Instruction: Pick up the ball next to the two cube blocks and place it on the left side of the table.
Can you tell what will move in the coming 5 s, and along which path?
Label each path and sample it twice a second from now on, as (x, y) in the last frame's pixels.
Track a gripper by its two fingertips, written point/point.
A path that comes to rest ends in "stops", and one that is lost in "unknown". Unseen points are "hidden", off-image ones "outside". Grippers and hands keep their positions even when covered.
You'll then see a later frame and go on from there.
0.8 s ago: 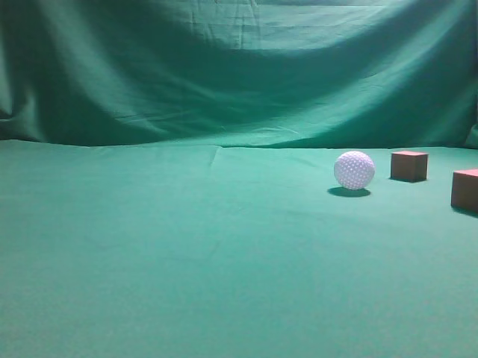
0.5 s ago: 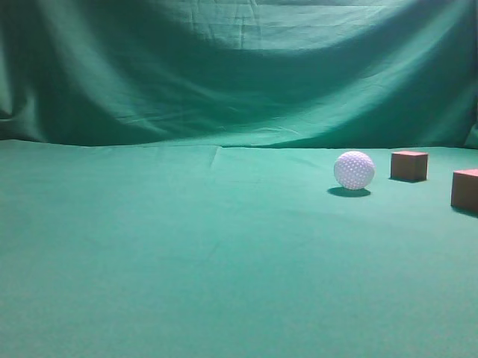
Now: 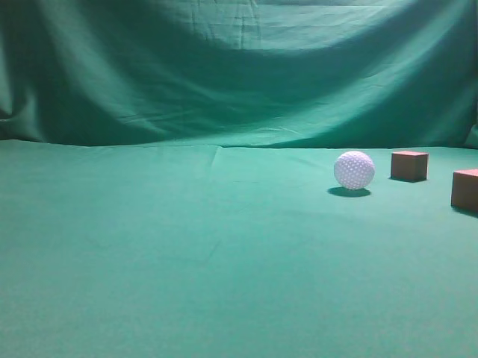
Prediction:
white dimpled ball: (354, 170) (354, 170) (354, 170) (354, 170) (354, 170) (354, 170) (332, 146) (265, 71) hidden hidden hidden
robot's right gripper: outside outside outside outside (385, 75)/(405, 80) (326, 142)/(365, 150) (334, 169)/(358, 174) (288, 103)/(307, 111) outside outside outside

